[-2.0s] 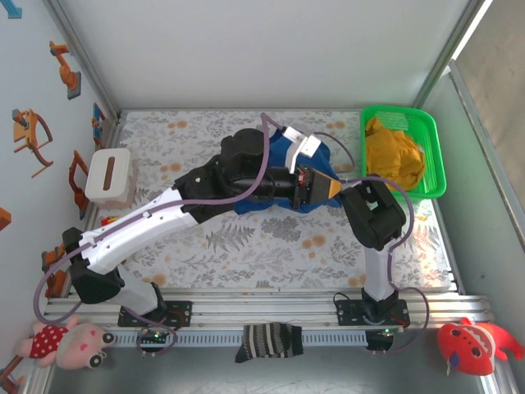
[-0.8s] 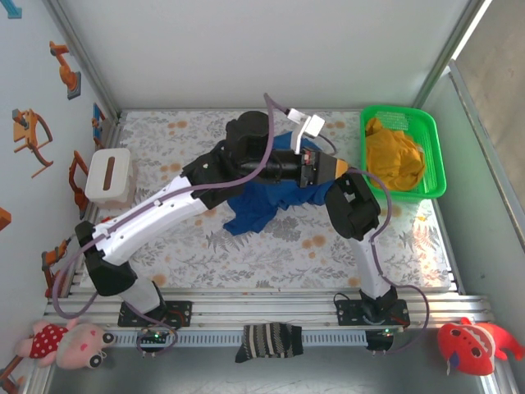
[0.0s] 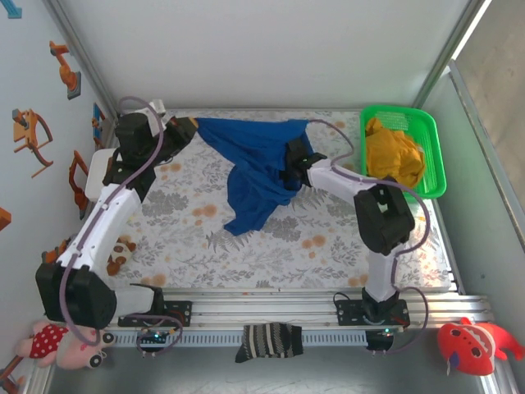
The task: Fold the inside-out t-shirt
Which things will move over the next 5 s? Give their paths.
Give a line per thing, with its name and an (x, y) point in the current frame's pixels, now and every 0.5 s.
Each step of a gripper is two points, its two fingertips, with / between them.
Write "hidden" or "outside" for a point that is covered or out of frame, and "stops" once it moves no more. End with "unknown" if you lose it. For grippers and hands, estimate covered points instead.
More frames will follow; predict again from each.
blue t-shirt: (258, 166) (258, 169) (267, 158) (266, 162) (266, 166) (266, 169) (271, 166) (277, 158) (280, 157) (273, 171) (275, 173)
robot's left gripper: (197, 123)/(197, 123) (182, 154)/(184, 151) (202, 146)/(212, 139) (237, 151)/(253, 149) (253, 148)/(256, 148) (241, 100)/(241, 100) (223, 159)/(233, 152) (253, 154)/(266, 151) (265, 202)/(278, 201) (232, 173)/(249, 172) (250, 182)/(264, 181)
robot's right gripper: (259, 167)/(260, 167) (263, 150)/(263, 150) (266, 126)/(266, 126) (263, 135)/(263, 135) (263, 137)/(263, 137) (265, 170)/(265, 170) (271, 119)/(271, 120) (271, 122)/(271, 122) (269, 100)/(269, 100) (278, 128)/(278, 128) (277, 128)/(278, 128)

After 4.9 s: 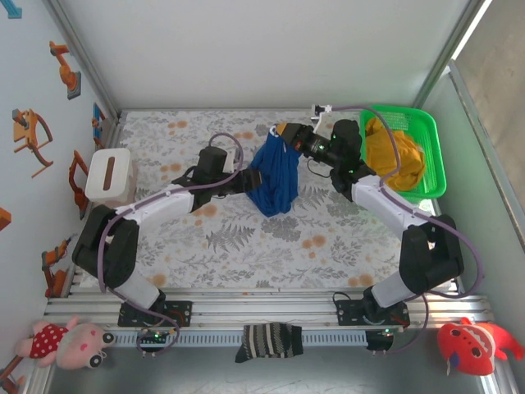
blue t-shirt: (275, 174) (274, 167) (272, 167) (266, 159) (264, 157) (257, 128) (249, 158) (246, 194) (246, 197) (248, 196) (251, 195)
robot's left gripper: (245, 181)/(260, 179) (257, 157)/(257, 157) (244, 128)/(244, 128) (238, 91)/(238, 91) (250, 99)/(250, 99) (235, 51)/(235, 51) (233, 72)/(233, 72) (226, 159)/(232, 152) (246, 185)/(260, 184) (253, 180)/(253, 180) (263, 158)/(263, 158)
robot's right gripper: (277, 128)/(278, 128) (295, 125)/(295, 125) (310, 173)/(310, 173) (302, 143)/(312, 149) (257, 145)/(272, 146) (259, 101)/(259, 101) (268, 130)/(268, 130) (274, 182)/(275, 182) (273, 180)/(273, 180) (281, 177)/(281, 177) (302, 200)/(302, 200)

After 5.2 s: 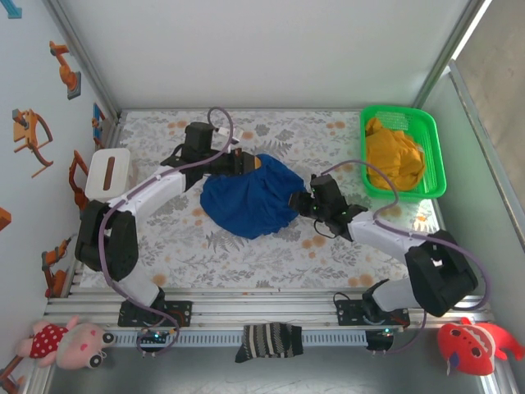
robot's left gripper: (260, 165)/(260, 165) (261, 164)/(261, 164) (255, 162)/(255, 162) (228, 143)/(235, 139) (252, 180)/(266, 182) (254, 182)/(269, 186) (260, 176)/(267, 178) (253, 164)/(253, 164) (260, 169)/(260, 169) stops
robot's right gripper: (293, 200)/(303, 203) (272, 179)/(282, 180) (272, 180)/(272, 180) (281, 161)/(281, 161) (277, 164)/(277, 164) (276, 164)/(277, 164) (278, 165)/(278, 165) (296, 163)/(297, 163) (289, 176)/(298, 179) (269, 176)/(280, 177) (267, 165)/(267, 165)

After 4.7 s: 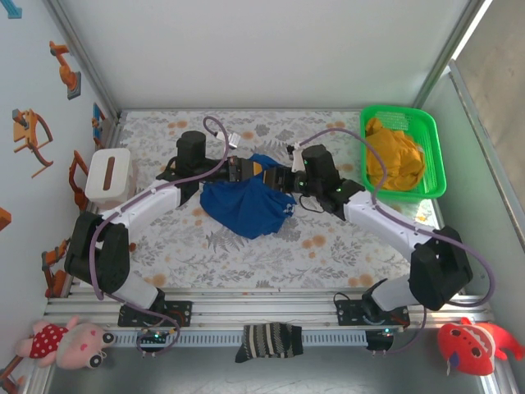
blue t-shirt: (249, 195) (250, 195) (252, 195) (256, 189) (249, 175) (252, 189) stops
robot's left gripper: (261, 171)/(261, 171) (249, 161)/(251, 161) (234, 170)/(243, 169) (253, 190)/(266, 193) (230, 141)/(238, 142) (248, 188)/(260, 192) (263, 181)/(276, 185) (270, 184)/(271, 184) (259, 173)/(259, 173) (259, 182)/(259, 182) (259, 183)/(259, 183)
robot's right gripper: (265, 176)/(275, 176) (270, 164)/(270, 164) (271, 149)/(271, 149) (274, 140)/(274, 140) (289, 129)/(289, 129) (279, 152)/(279, 152) (278, 150)/(278, 150) (280, 151)/(280, 151) (291, 159)/(292, 160) (292, 172)/(301, 178) (280, 184)/(287, 187)

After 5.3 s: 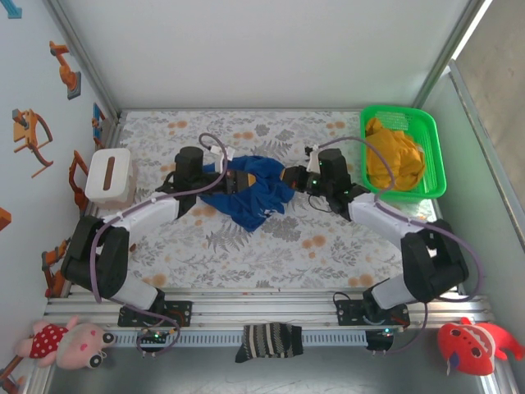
robot's left gripper: (254, 181)/(254, 181) (239, 174)/(244, 174) (250, 185)/(260, 188) (256, 182)/(267, 186) (269, 179)/(269, 179) (272, 169)/(272, 169) (268, 164)/(268, 164) (267, 167)/(267, 167) (260, 167)/(260, 167) (239, 181)/(249, 183) (261, 184)/(271, 189)
robot's right gripper: (281, 175)/(281, 175) (282, 155)/(282, 155) (281, 165)/(281, 165) (281, 165)/(281, 165) (289, 166)/(289, 166) (294, 176)/(296, 178) (292, 160)/(300, 163) (269, 161)/(275, 164) (277, 151)/(277, 151) (288, 138)/(288, 138) (282, 168)/(282, 168)

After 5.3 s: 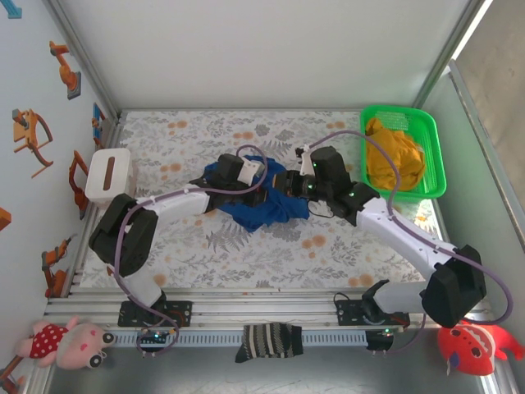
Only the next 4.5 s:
blue t-shirt: (253, 193) (255, 195) (255, 196) (253, 193) (247, 186) (242, 179) (240, 188) (241, 199) stops
robot's left gripper: (266, 196)/(266, 196) (208, 179)/(228, 179) (193, 197)/(214, 194) (199, 205)/(219, 202) (199, 145)/(199, 145) (167, 115)/(167, 115) (174, 120)/(185, 116) (210, 168)/(227, 168) (239, 208)/(257, 216) (247, 212)/(265, 221)
robot's right gripper: (274, 181)/(277, 181) (277, 179)/(289, 180) (269, 213)/(282, 212) (281, 214)/(285, 214) (310, 136)/(310, 136) (336, 123)/(337, 123) (315, 120)/(315, 120) (306, 168)/(318, 173) (276, 211)/(288, 215) (281, 218)/(288, 221)

